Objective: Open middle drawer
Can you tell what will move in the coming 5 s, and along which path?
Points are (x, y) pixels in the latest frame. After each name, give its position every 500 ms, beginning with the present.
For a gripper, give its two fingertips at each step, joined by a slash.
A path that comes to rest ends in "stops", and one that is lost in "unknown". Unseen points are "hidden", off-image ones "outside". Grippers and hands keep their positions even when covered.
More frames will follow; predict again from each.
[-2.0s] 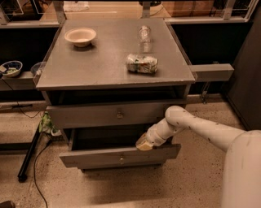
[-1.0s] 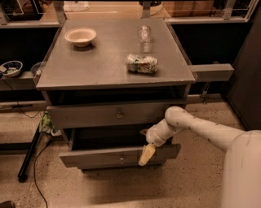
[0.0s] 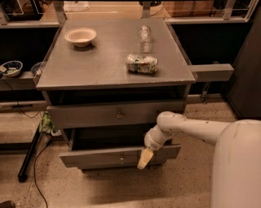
robot gripper: (140, 168)/(144, 135) (139, 170)/(145, 137) (139, 172)/(145, 139) (140, 173)/(145, 139) (140, 173)/(146, 139) (140, 173)/(146, 139) (141, 173)/(146, 139) (141, 174)/(146, 140) (142, 175)/(146, 141) stops

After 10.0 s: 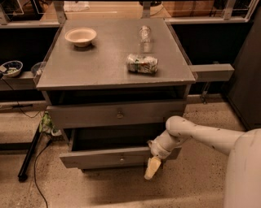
robot gripper: (147, 178)/(148, 142) (148, 179)/(148, 142) (150, 184)/(148, 144) (149, 182)/(148, 144) (147, 177)/(148, 140) (145, 174)/(148, 138) (144, 175)/(147, 140) (144, 174)/(147, 142) (142, 166)/(144, 145) (142, 159)/(144, 150) (143, 158)/(144, 149)

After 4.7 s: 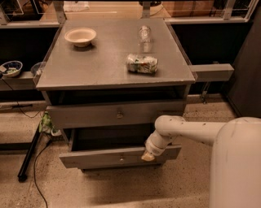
robot gripper: (142, 158)/(144, 150) (143, 157)/(144, 148) (143, 156)/(144, 147) (144, 155)/(144, 146) stops

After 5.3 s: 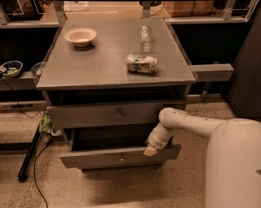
robot gripper: (144, 154)/(145, 145) (145, 154)/(145, 145) (145, 154)/(145, 145) (145, 154)/(145, 144) (145, 153)/(145, 144) (145, 153)/(145, 144) (145, 153)/(145, 144) (146, 152)/(146, 144) (147, 152)/(147, 145) (148, 152)/(148, 145) (148, 150)/(148, 144)

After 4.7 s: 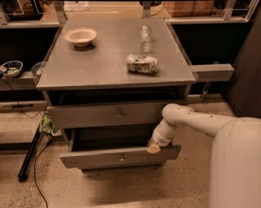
robot gripper: (148, 152)/(148, 145) (149, 149)/(148, 144) (149, 147)/(148, 144) (149, 146)/(148, 143) (149, 146)/(148, 143) (149, 147)/(148, 143) (149, 156)/(150, 139) (150, 160)/(153, 132) (151, 161)/(155, 130) (152, 162)/(157, 132) (155, 167)/(160, 136)

